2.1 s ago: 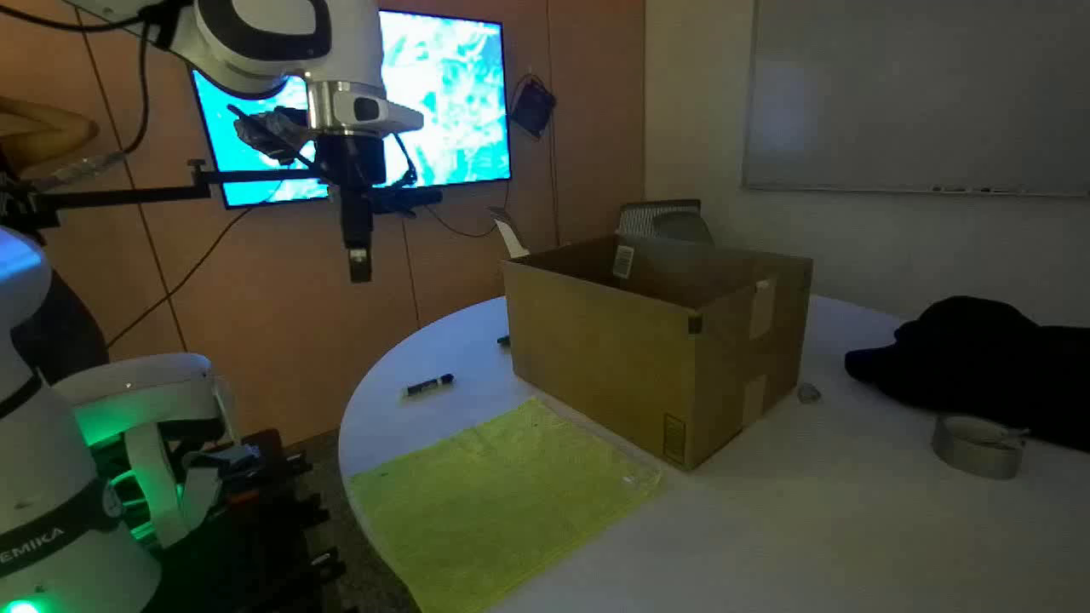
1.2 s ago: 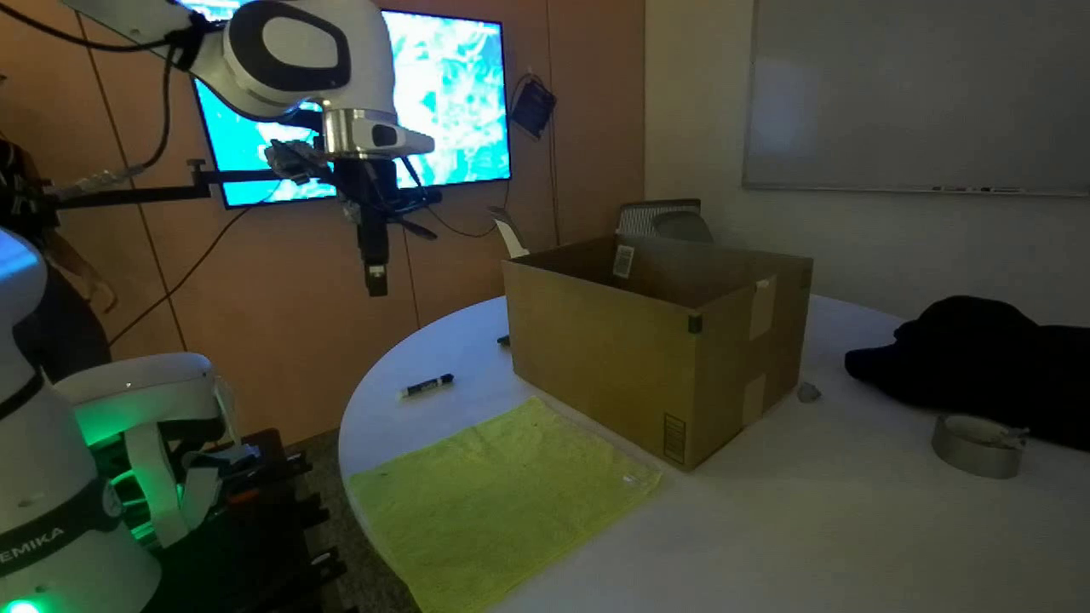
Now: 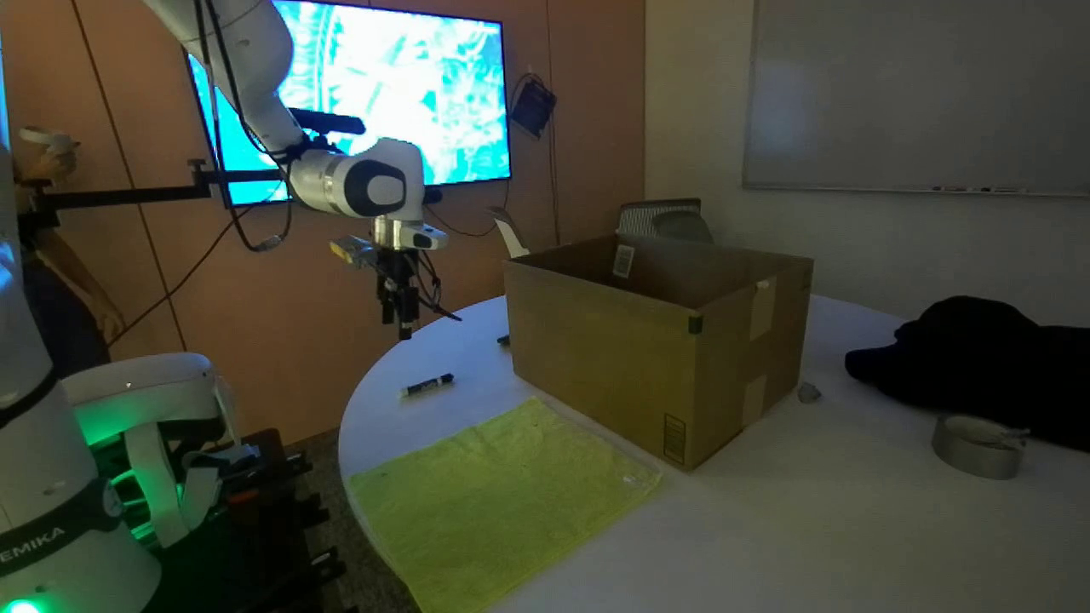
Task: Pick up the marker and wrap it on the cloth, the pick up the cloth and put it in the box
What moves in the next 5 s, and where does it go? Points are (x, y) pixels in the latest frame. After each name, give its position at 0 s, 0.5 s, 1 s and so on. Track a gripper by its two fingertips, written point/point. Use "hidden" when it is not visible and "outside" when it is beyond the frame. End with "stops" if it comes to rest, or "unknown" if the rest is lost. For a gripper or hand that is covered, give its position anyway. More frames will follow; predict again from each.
black and white marker: (426, 387) (426, 387) (426, 387) (426, 387) (426, 387) (425, 386) (426, 384) (441, 383) (475, 403) (504, 436) (514, 460)
gripper: (407, 338)/(390, 324) (406, 357)/(388, 341) (418, 376)/(398, 363) (430, 382)/(411, 369) (436, 393)/(417, 380) (433, 388)/(422, 382) (431, 388)/(426, 385) (447, 384)/(442, 382) (483, 405)/(479, 404) (518, 439)/(513, 437) (521, 474)/(517, 472)

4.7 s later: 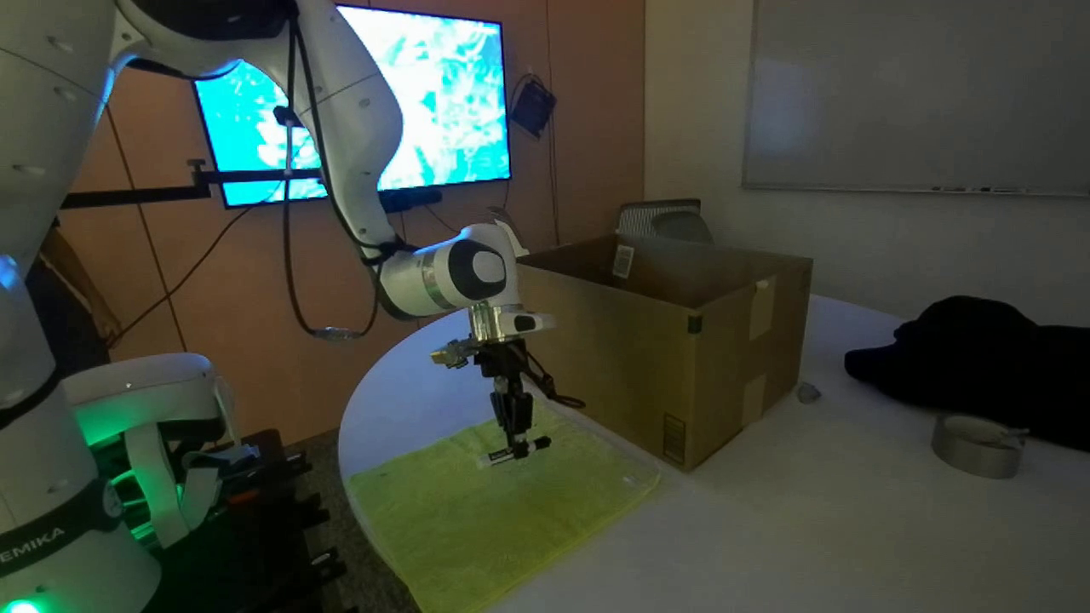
black and white marker: (514, 451) (513, 468) (512, 474) (511, 472) (511, 472) (511, 472) (506, 467) (500, 461) (499, 460) hidden hidden
gripper: (522, 456)/(518, 454) (520, 480)/(516, 477) (525, 477)/(513, 470) (525, 446)/(508, 434) (489, 441)/(472, 424) (478, 452)/(459, 431) (475, 452)/(460, 435) (468, 447)/(465, 444) (472, 439)/(470, 437) (487, 435)/(486, 433) (505, 458)/(504, 455)

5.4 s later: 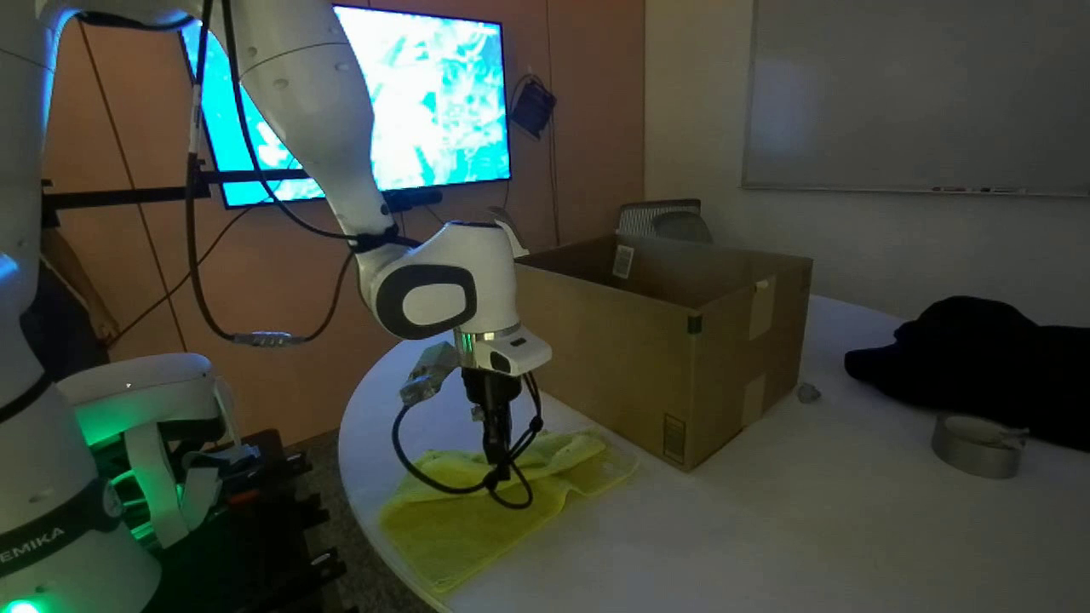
yellow cloth: (492, 502) (492, 502) (492, 502) (492, 502) (492, 502) (492, 502) (492, 502) (495, 500) (499, 497) (502, 496) (511, 486)
gripper: (504, 478)/(505, 470) (499, 488)/(504, 458) (478, 495)/(487, 455) (442, 518)/(444, 479) (437, 529)/(427, 493) (431, 544)/(416, 506) (429, 556)/(413, 517) (429, 556)/(412, 518) (426, 552)/(417, 532) (424, 545)/(421, 540) (446, 516)/(443, 512)

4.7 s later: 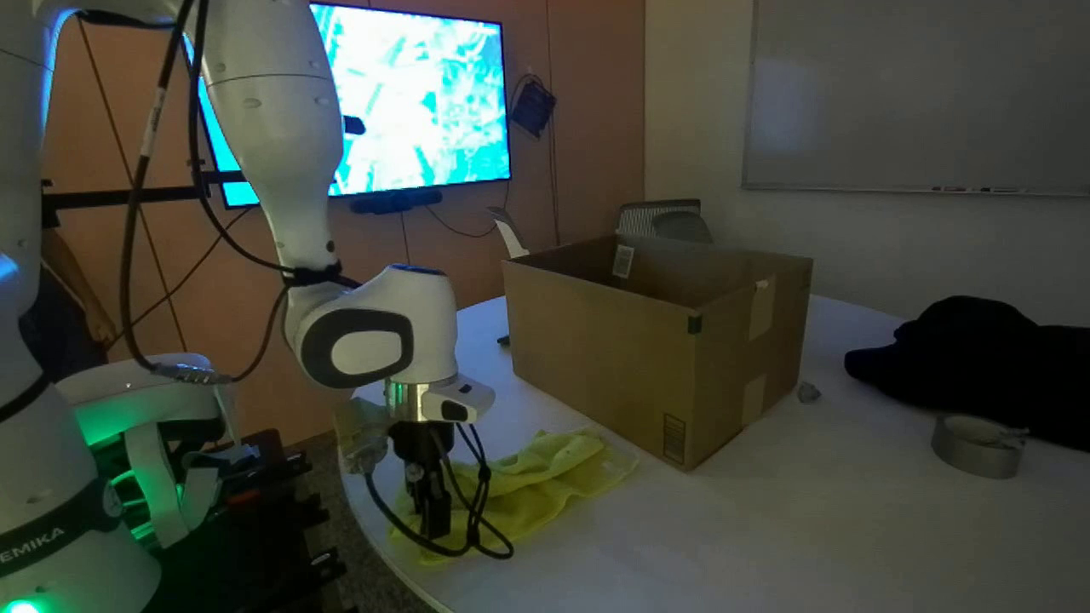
yellow cloth: (502, 494) (519, 479) (536, 458) (554, 448) (560, 442) (557, 437) stops
gripper: (430, 538)/(427, 533) (467, 488)/(464, 484) (500, 431)/(498, 427) (527, 402)/(527, 398) (544, 409)/(546, 404) (547, 414)/(552, 402) (550, 407)/(558, 377) (551, 382)/(548, 355) (536, 364)/(518, 350) (543, 358)/(519, 348) (547, 396)/(525, 382)

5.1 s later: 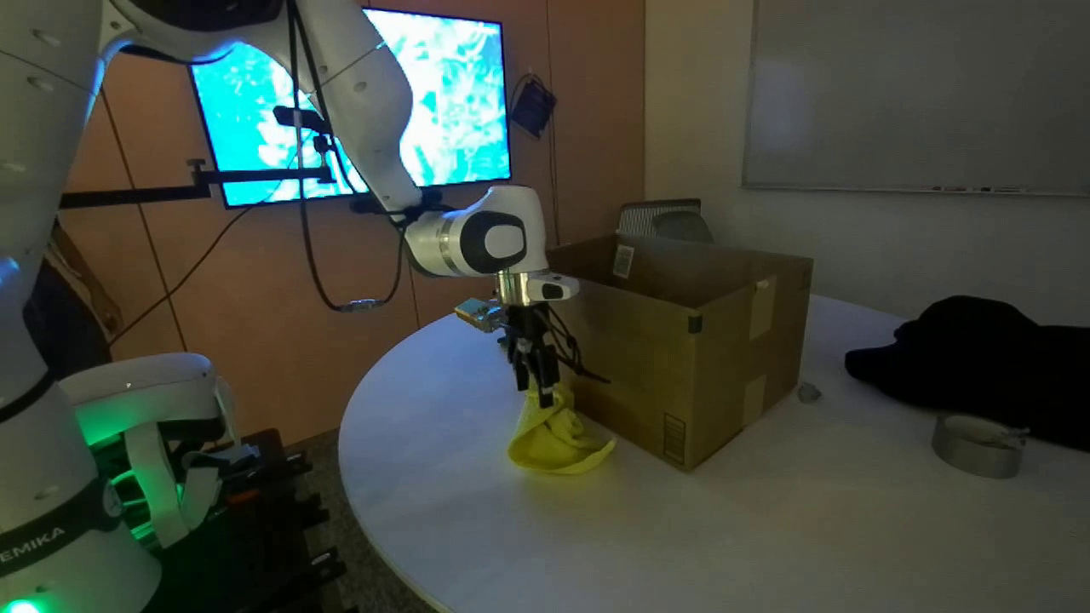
yellow cloth: (557, 434) (560, 444) (563, 447) (562, 448) (560, 448) (543, 440) (535, 368) (550, 283) (580, 257) (593, 262) hidden
gripper: (547, 405)/(525, 390) (551, 433)/(531, 413) (560, 451)/(539, 427) (562, 461)/(546, 440) (558, 458)/(553, 450) (535, 447)/(530, 441) (529, 373)/(524, 369) (550, 283)/(547, 281) (582, 247)/(580, 245) (596, 272)/(594, 268) (603, 274)/(595, 268)

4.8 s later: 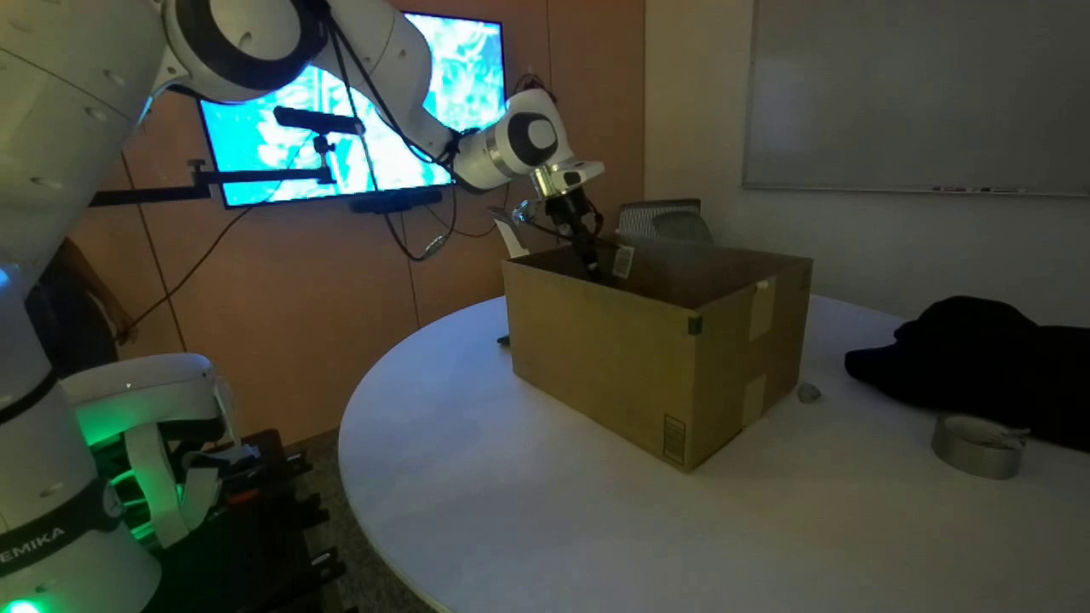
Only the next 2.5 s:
gripper: (599, 279)/(594, 273) (607, 265)/(596, 261) (596, 256)/(583, 256) (539, 243)/(527, 247) (439, 257)/(435, 260) (376, 282)/(380, 281)

